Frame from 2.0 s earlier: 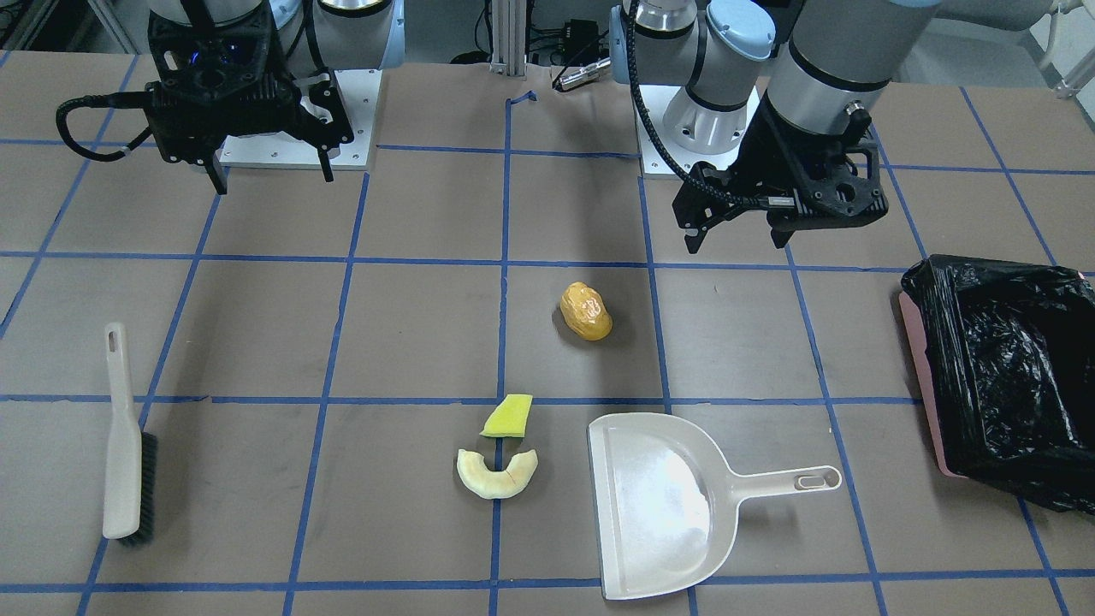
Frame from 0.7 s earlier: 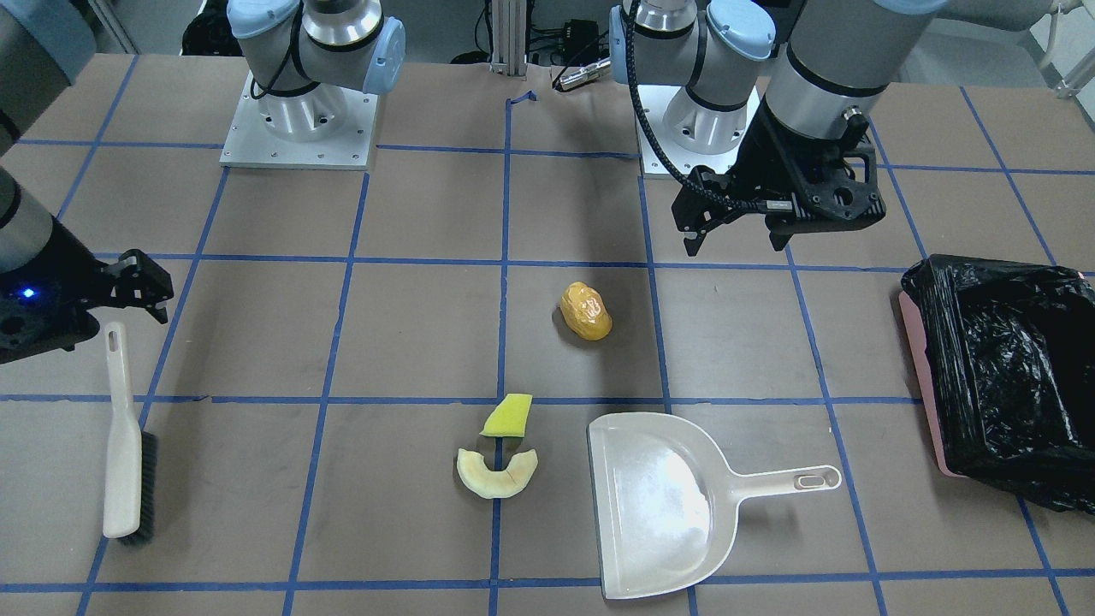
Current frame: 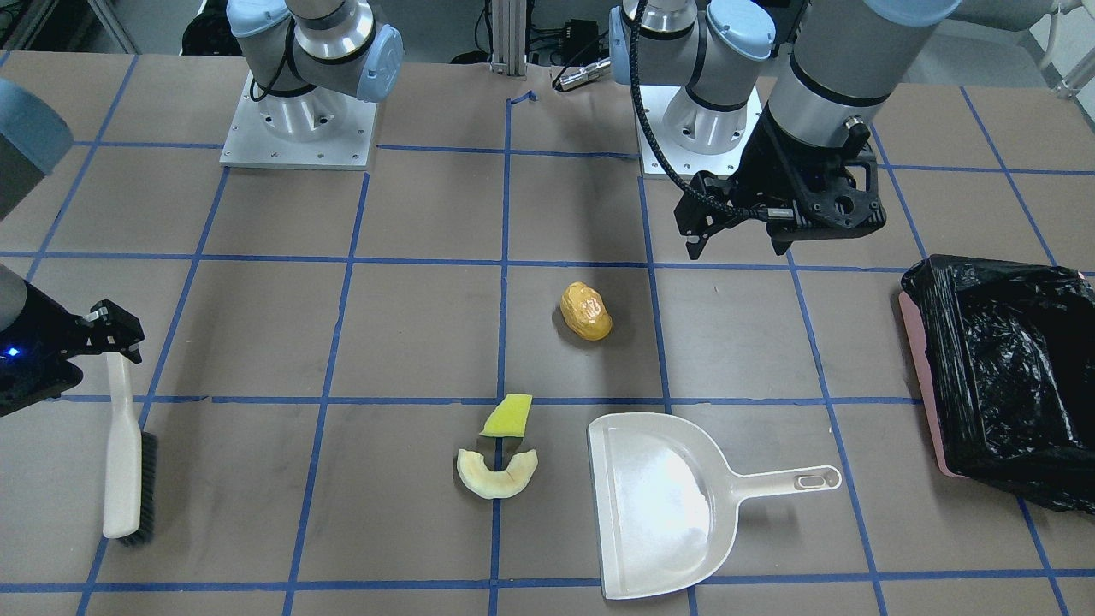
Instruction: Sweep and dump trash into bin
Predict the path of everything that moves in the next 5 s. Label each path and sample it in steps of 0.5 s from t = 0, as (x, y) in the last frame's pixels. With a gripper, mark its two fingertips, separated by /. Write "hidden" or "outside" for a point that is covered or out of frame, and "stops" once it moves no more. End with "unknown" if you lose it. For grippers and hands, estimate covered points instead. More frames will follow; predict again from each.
white hand brush: (125, 450) (132, 449) (138, 448) (145, 447) (188, 451) (234, 457) (261, 460) (297, 461) (340, 458) (412, 431) (482, 426)
white dustpan: (671, 501) (671, 501) (671, 501) (671, 501) (671, 501) (671, 501) (672, 512) (669, 493) (665, 471) (663, 462) (662, 457)
pale curved food piece: (496, 477) (496, 477) (496, 477) (496, 477) (496, 477) (496, 477) (496, 477) (496, 477) (496, 477) (496, 477) (522, 486)
robot's left gripper: (770, 251)/(692, 255) (797, 319)/(717, 308) (819, 409)/(746, 368) (820, 481)/(775, 415) (811, 521)/(784, 453) (799, 515)/(778, 456) (787, 502)/(778, 475) (787, 496)/(779, 472) (776, 457)/(769, 434) (777, 447)/(770, 424) (774, 447)/(767, 424)
robot's right gripper: (135, 355)/(60, 386) (145, 343)/(81, 373) (134, 347)/(98, 365) (119, 348)/(98, 357) (156, 342)/(134, 349) (222, 342)/(201, 348) (260, 344)/(239, 349) (271, 347)/(249, 352) (347, 342)/(326, 345) (428, 320)/(409, 320) (492, 316)/(475, 314)

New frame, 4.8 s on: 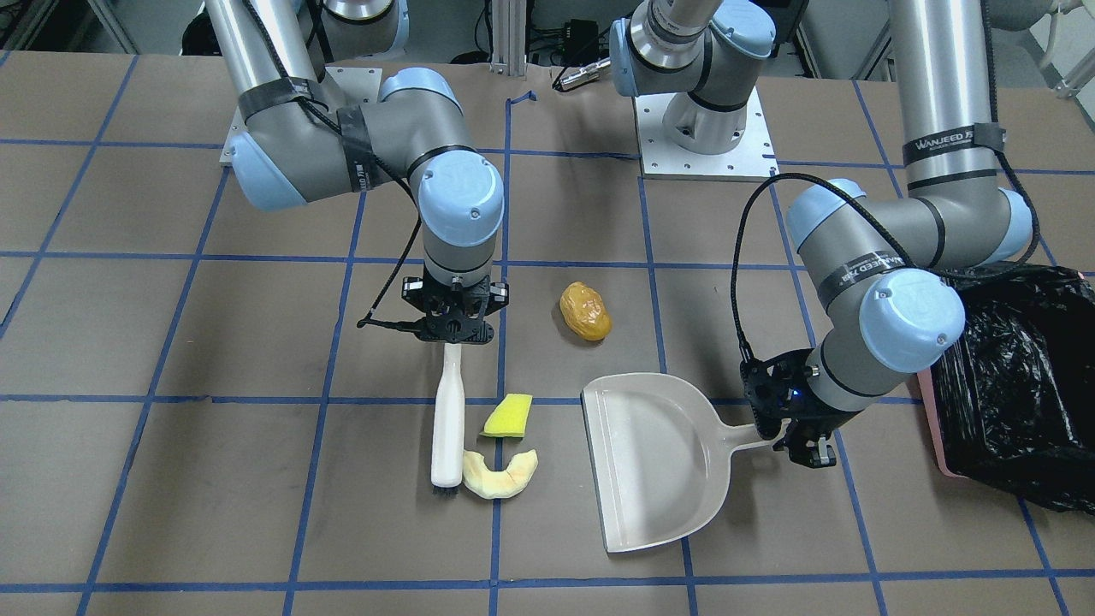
white hand brush: (448, 418) (519, 436) (589, 454) (587, 463) (561, 468) (536, 473) (510, 474) (485, 475) (462, 460) (471, 437) (536, 438)
yellow sponge wedge: (508, 418) (543, 421) (578, 424) (575, 427) (559, 430) (545, 433) (532, 435) (520, 437) (511, 437) (526, 436) (582, 438)
pale curved food piece: (496, 477) (550, 495) (605, 513) (618, 516) (618, 516) (618, 515) (618, 515) (618, 515) (618, 515) (625, 513) (646, 506)
robot's right gripper: (464, 314)/(446, 313) (527, 322)/(510, 321) (594, 341)/(576, 341) (632, 349)/(614, 350) (576, 345)/(556, 345) (547, 348)/(527, 349) (526, 359)/(508, 362) (494, 371)/(476, 373) (475, 344)/(456, 343) (489, 314)/(471, 309) (531, 325)/(514, 322)

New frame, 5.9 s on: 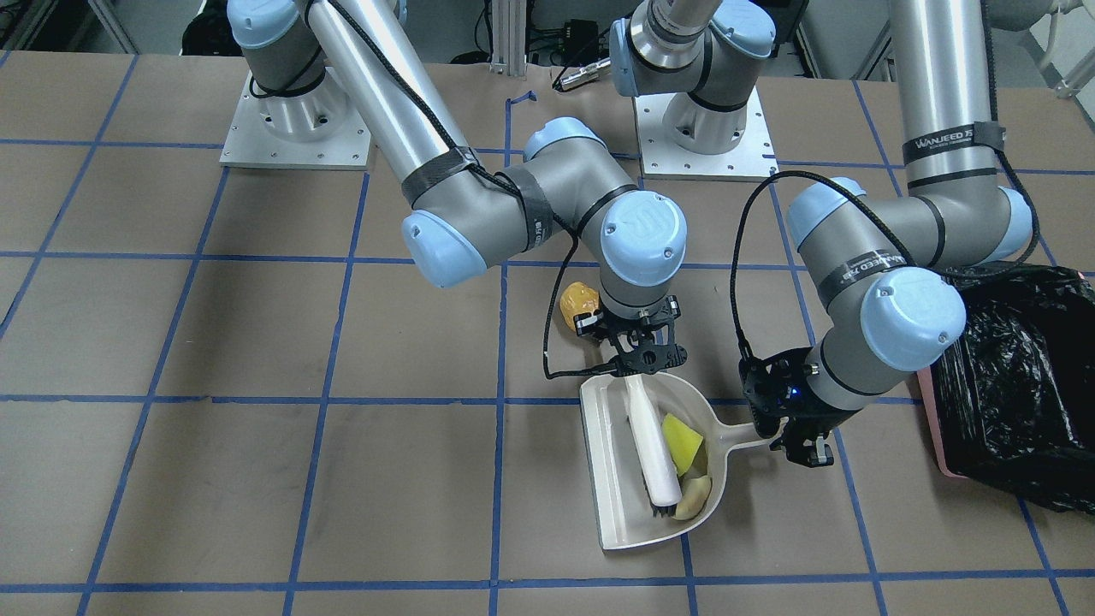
white hand brush: (650, 440) (624, 432) (563, 375) (524, 320) (527, 299) (530, 278) (589, 306) (650, 335) (599, 337) (521, 352) (386, 395)
white dustpan: (660, 455) (660, 455) (675, 447) (686, 413) (685, 372) (684, 330) (684, 329) (684, 329) (684, 329) (705, 330) (769, 335)
yellow sponge wedge: (679, 443) (678, 439) (694, 431) (704, 400) (702, 361) (700, 321) (702, 325) (705, 330) (705, 330) (725, 330) (785, 329)
pale curved food piece: (683, 495) (674, 487) (682, 475) (688, 442) (685, 401) (683, 359) (684, 359) (686, 361) (685, 361) (706, 362) (774, 366)
orange potato-like lump: (585, 311) (585, 311) (585, 311) (585, 311) (585, 311) (585, 311) (629, 299) (674, 286) (669, 288) (684, 289) (741, 289)
robot's left gripper: (772, 446)/(765, 423) (772, 445)/(765, 423) (784, 443)/(777, 420) (803, 404)/(798, 382) (788, 343)/(786, 322) (786, 332)/(783, 312) (786, 333)/(783, 313) (786, 334)/(783, 314) (787, 334)/(783, 314) (789, 334)/(786, 314) (813, 339)/(807, 319)
robot's right gripper: (629, 331)/(612, 334) (605, 316)/(587, 320) (563, 275)/(544, 275) (512, 183)/(494, 179) (529, 153)/(513, 147) (563, 184)/(547, 180) (611, 222)/(594, 221) (648, 240)/(631, 241) (626, 224)/(608, 224) (532, 255)/(513, 253) (371, 317)/(350, 315)

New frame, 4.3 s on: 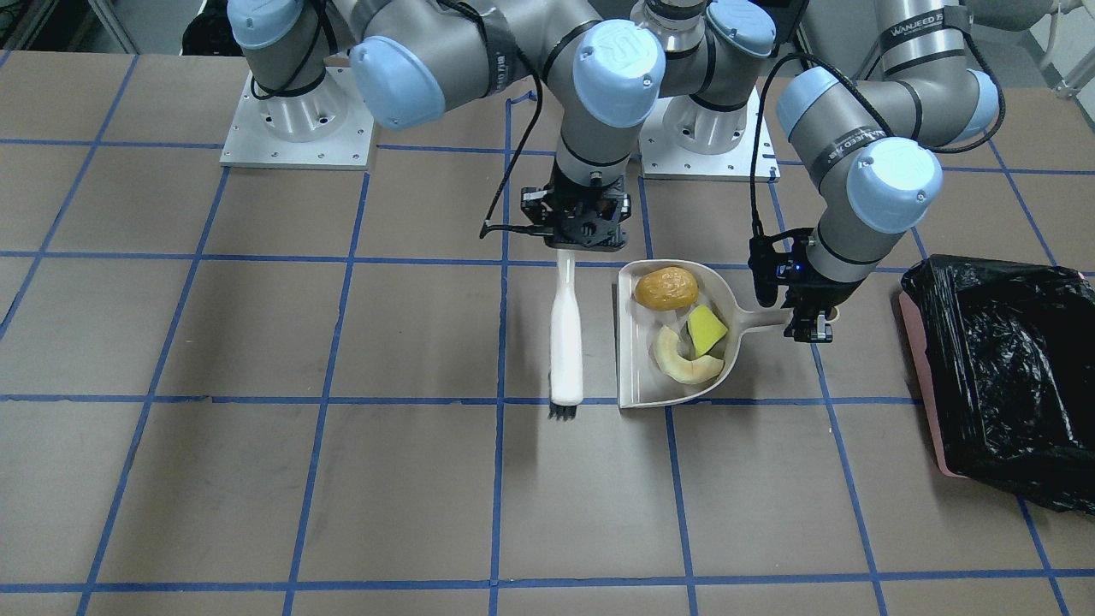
white hand brush: (565, 339) (429, 381) (294, 423) (177, 458) (132, 462) stops
white dustpan: (684, 329) (749, 333) (813, 338) (886, 339) (990, 325) (1023, 318) (1057, 311) (1090, 305) (1091, 309) (1091, 314) (1090, 322)
yellow sponge wedge: (705, 330) (765, 330) (826, 329) (895, 324) (991, 305) hidden hidden hidden hidden (1090, 346) (1084, 351)
pale curved food piece: (684, 361) (752, 365) (820, 368) (896, 367) (1000, 349) (1030, 345) (1060, 341) (1090, 337) (1055, 379) (1021, 420) (1013, 429)
orange potato-like lump: (666, 289) (722, 289) (779, 289) (845, 287) (941, 276) (977, 277) (1014, 278) (1050, 279) (1018, 325) (985, 371) (977, 382)
robot's left gripper: (787, 334)/(784, 314) (803, 337)/(798, 317) (858, 333)/(848, 313) (989, 303)/(972, 282) (1083, 263)/(1061, 245) outside outside outside outside outside outside
robot's right gripper: (573, 235)/(554, 234) (427, 301)/(407, 298) (269, 332)/(247, 331) (205, 349)/(184, 349) (166, 351)/(145, 350) (167, 353)/(147, 353) (171, 359)/(117, 356) (134, 347)/(51, 344) (183, 266)/(90, 264) (265, 227)/(171, 221) (276, 212)/(184, 206)

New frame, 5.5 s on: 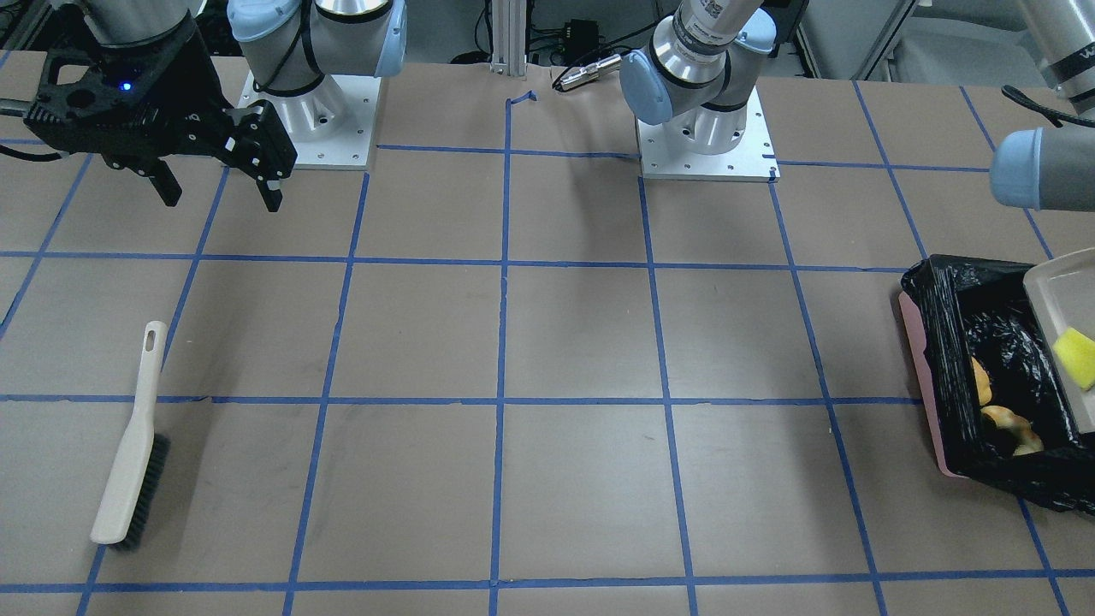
white dustpan: (1088, 330) (1090, 336) (1091, 341) (1081, 344) (1066, 347) (1052, 350) (1002, 358) (936, 369) (899, 370) (1010, 322) (1068, 298)
yellow sponge wedge: (1078, 358) (1083, 357) (1089, 356) (1073, 360) (1052, 365) (1030, 370) (981, 380) (920, 393) (890, 396) (1020, 347) (1086, 322)
robot's left gripper: outside outside outside outside outside outside outside (1005, 358)/(990, 336) (1003, 352)/(989, 329) outside outside

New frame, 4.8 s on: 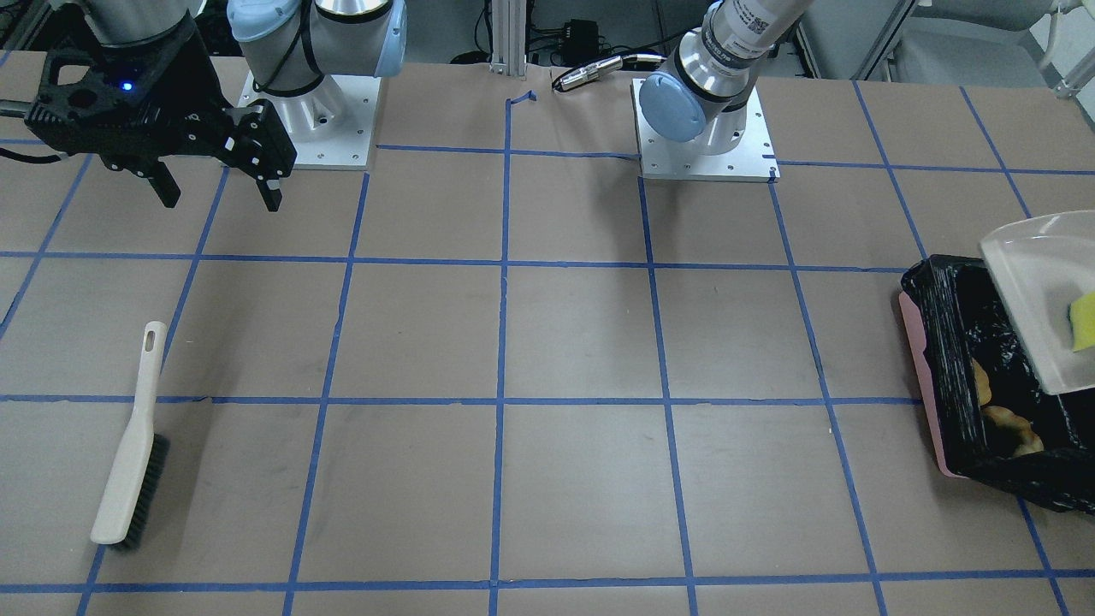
white dustpan: (1068, 298) hidden hidden (1085, 315) (1086, 305) (1088, 294) hidden hidden hidden hidden hidden
yellow sponge wedge: (1086, 322) hidden hidden (1081, 356) hidden hidden hidden hidden hidden hidden hidden

